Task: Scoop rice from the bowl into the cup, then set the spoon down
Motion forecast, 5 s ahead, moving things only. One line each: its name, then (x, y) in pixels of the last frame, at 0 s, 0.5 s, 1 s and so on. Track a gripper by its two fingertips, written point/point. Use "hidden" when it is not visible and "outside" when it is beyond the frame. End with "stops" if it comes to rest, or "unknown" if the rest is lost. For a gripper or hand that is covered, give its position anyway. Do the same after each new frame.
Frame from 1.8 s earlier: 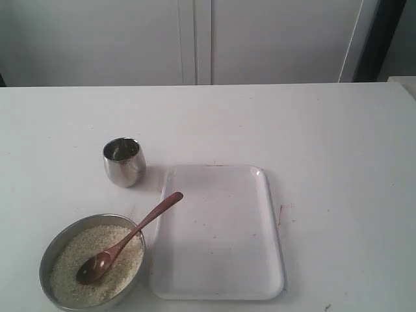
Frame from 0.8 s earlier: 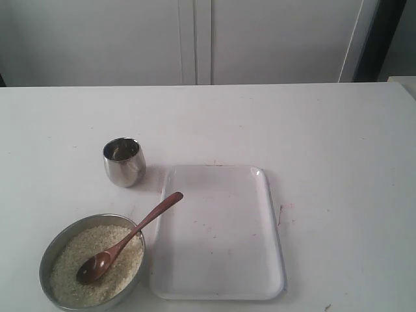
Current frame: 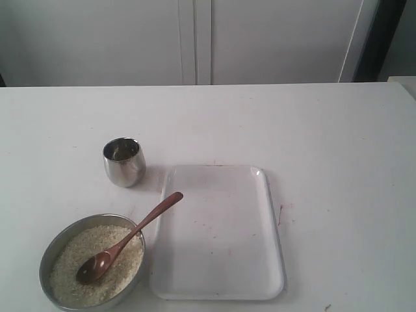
robot's right gripper: outside outside outside outside outside outside outside outside outside (234, 36)/(234, 36) (201, 148)/(201, 148)

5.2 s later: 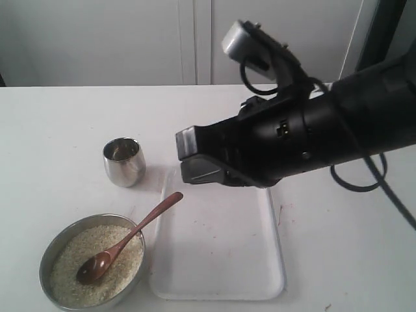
brown wooden spoon: (125, 241) (125, 241) (125, 241) (124, 242) (120, 244) (117, 246) (117, 246) (117, 246) (115, 246) (119, 254) (121, 258)
robot's right gripper: (183, 174)/(183, 174) (161, 201)/(167, 201) (163, 205)/(194, 220) (168, 194)/(197, 212) (167, 209)/(196, 226) (150, 187)/(179, 205) (148, 201)/(176, 219) (140, 201)/(168, 219) (143, 203)/(161, 214) (143, 209)/(161, 220) (140, 211)/(157, 220)

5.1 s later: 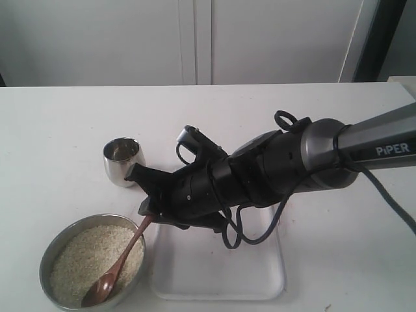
brown wooden spoon: (122, 258) (108, 255) (100, 253) (99, 253) (99, 253) (99, 253) (99, 253) (99, 253) (105, 254) (113, 254) (119, 255)
robot's right gripper: (141, 211)/(154, 218) (135, 204)/(146, 210) (125, 191)/(134, 195) (93, 174)/(122, 181) (62, 167)/(92, 163) (66, 186)/(76, 179) (75, 196)/(75, 196) (79, 195)/(79, 194) (88, 204)/(88, 204) (119, 207)/(119, 207) (145, 203)/(145, 203)

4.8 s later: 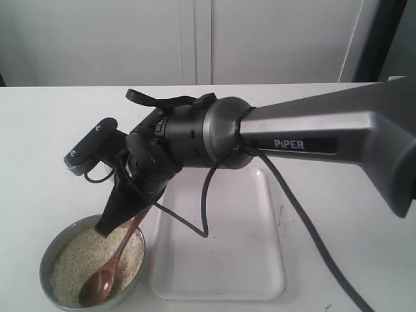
robot's right gripper: (133, 200)/(133, 200) (151, 193)/(151, 192) (159, 140)/(159, 140) (164, 184)/(164, 184) (148, 198)/(166, 213) (143, 192)/(163, 208) (141, 188)/(162, 204) (140, 186)/(162, 202) (134, 187)/(155, 202) stops

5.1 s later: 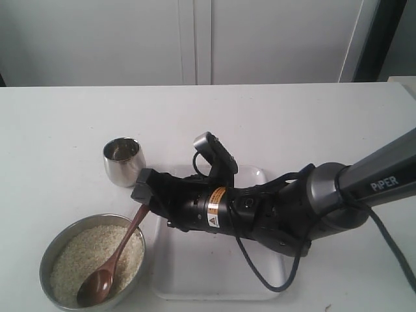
brown wooden spoon: (118, 254) (116, 254) (115, 253) (118, 246) (114, 232) (115, 223) (117, 215) (122, 226) (120, 229) (112, 215) (105, 200)
robot's right gripper: (136, 192)/(155, 205) (133, 197)/(151, 210) (134, 196)/(141, 202) (130, 186)/(134, 189) (118, 165)/(123, 167) (102, 148)/(108, 147) (102, 160)/(108, 159) (118, 168)/(123, 169) (129, 166)/(133, 169) (130, 162)/(134, 166) (132, 145)/(135, 150)

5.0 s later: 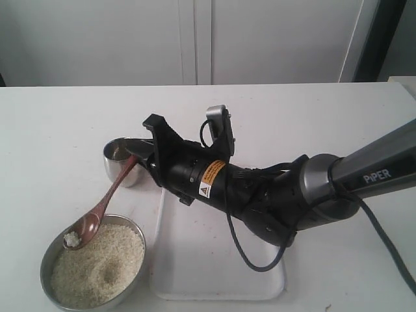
brown wooden spoon: (105, 200) (117, 164) (129, 131) (142, 113) (150, 114) (150, 116) (150, 116) (147, 114) (145, 113) (143, 111) (139, 110)
robot's right gripper: (132, 145)/(135, 150) (156, 117)/(157, 123) (170, 89)/(171, 94) (191, 78)/(193, 83) (183, 81)/(186, 86) (178, 77)/(181, 81) (177, 75)/(181, 80) (167, 69)/(171, 73) (161, 67)/(166, 70) (157, 64)/(162, 67) (151, 63)/(156, 66)

